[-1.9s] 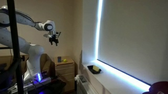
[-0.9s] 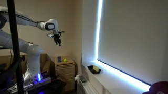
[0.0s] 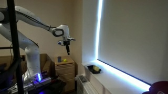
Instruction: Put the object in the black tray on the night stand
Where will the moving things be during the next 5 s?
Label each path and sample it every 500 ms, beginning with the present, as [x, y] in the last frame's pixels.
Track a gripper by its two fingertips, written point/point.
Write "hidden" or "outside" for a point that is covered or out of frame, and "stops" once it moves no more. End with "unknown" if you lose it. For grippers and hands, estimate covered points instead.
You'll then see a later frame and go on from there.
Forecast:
gripper: [69, 55]/[68, 53] [75, 59]/[77, 57] [80, 58]/[82, 56] [79, 66]/[82, 64] [90, 65]/[94, 63] [90, 67]/[94, 64] [93, 68]/[97, 65] [94, 67]/[98, 64] [94, 68]/[98, 65] [96, 71]/[99, 69] [98, 70]/[100, 69]

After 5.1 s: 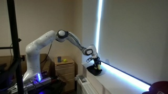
yellow sponge: [98, 67] [98, 70] [97, 68] [96, 67] [95, 65] [90, 63] [92, 62] [89, 61] [87, 61] [83, 61] [74, 61]
black tray: [94, 70] [94, 71] [95, 70] [96, 70] [96, 70] [96, 68] stops
gripper: [98, 70]/[100, 69] [98, 70]/[101, 68] [99, 70]/[100, 69] [99, 69]/[99, 68] [97, 64]/[97, 64] [91, 63]/[92, 63] [94, 62]/[94, 62] [91, 60]/[91, 60] [88, 61]/[88, 61] [85, 61]/[85, 61] [75, 61]/[75, 61]

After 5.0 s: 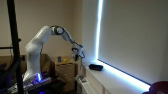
yellow sponge: [74, 61] [73, 55] [72, 51] [66, 52] [65, 53] [66, 57] [68, 57] [69, 55] [69, 56] [69, 58] [69, 59]
gripper: [75, 61]/[75, 61] [75, 55]/[74, 55] [74, 51]/[74, 50] [67, 51]/[67, 51] [66, 52]/[65, 52] [67, 56]/[67, 56] [71, 58]/[71, 58] [69, 53]/[68, 53] [71, 55]/[71, 55] [69, 56]/[68, 56] [69, 57]/[69, 57]

